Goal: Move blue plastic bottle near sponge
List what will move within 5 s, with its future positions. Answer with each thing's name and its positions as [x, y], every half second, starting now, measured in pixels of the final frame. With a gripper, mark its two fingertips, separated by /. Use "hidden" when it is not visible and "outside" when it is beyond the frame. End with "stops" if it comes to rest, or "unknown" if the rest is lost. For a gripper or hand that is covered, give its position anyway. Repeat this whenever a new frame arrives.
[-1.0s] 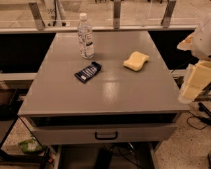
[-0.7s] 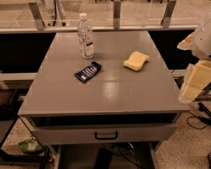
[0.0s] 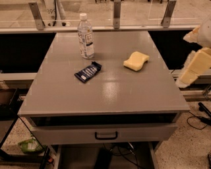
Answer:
robot gripper: [179, 85]/[185, 38] [174, 68]/[191, 30] [172, 47]/[195, 17] [155, 34]/[174, 9] [136, 28]/[148, 8] [133, 26]/[145, 8] [128, 25]/[139, 10] [111, 30]/[121, 19] [98, 40]/[104, 30] [93, 41]/[97, 32] [88, 40]/[93, 32]

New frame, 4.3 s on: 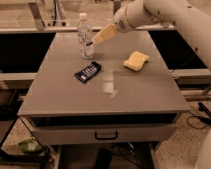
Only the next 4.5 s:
clear plastic water bottle: [86, 37] [86, 37] [86, 37] [86, 37] [88, 36] [90, 34] [96, 34] [104, 34] [112, 37] [120, 39]
robot gripper: [94, 41]/[99, 33] [90, 40]/[94, 32] [86, 40]/[90, 31] [83, 38]/[88, 31] [85, 36]/[88, 30] [86, 34]/[89, 28] [92, 33]/[94, 28] [100, 33]/[102, 28] [108, 35]/[110, 30] [116, 38]/[118, 32]

